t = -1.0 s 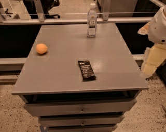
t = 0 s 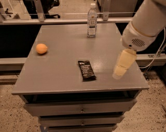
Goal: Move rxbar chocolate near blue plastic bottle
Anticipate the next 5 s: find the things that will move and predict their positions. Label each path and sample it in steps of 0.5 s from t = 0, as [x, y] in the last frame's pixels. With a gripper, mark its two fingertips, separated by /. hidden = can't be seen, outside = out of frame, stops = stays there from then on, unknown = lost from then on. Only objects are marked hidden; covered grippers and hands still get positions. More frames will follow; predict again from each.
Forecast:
black rxbar chocolate bar: [87, 70] [87, 70] [87, 70] [87, 70] [87, 70] [87, 69] [89, 66] [90, 62] [93, 55] [93, 55] [95, 51]
robot gripper: [116, 78]/[122, 41] [99, 77]/[112, 47] [81, 75]/[101, 53] [70, 75]/[94, 59] [73, 76]/[95, 65] [76, 76]/[95, 68] [80, 71]/[93, 65] [84, 66]/[92, 62] [89, 58]/[94, 54] [89, 57]/[94, 54] [91, 54]/[96, 50]

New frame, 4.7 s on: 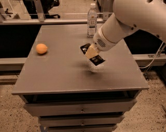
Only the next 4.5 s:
black rxbar chocolate bar: [93, 54] [97, 49] [99, 44] [101, 39] [103, 38] [103, 39] [103, 40] [102, 41] [101, 43] [101, 43]
robot gripper: [88, 57]/[93, 54] [93, 52]/[97, 49] [95, 47]/[100, 44] [97, 42]/[102, 39] [99, 40]/[103, 37] [99, 41]/[104, 38] [98, 41]/[105, 38] [96, 42]/[107, 37] [94, 43]/[108, 36] [99, 39]/[112, 30]

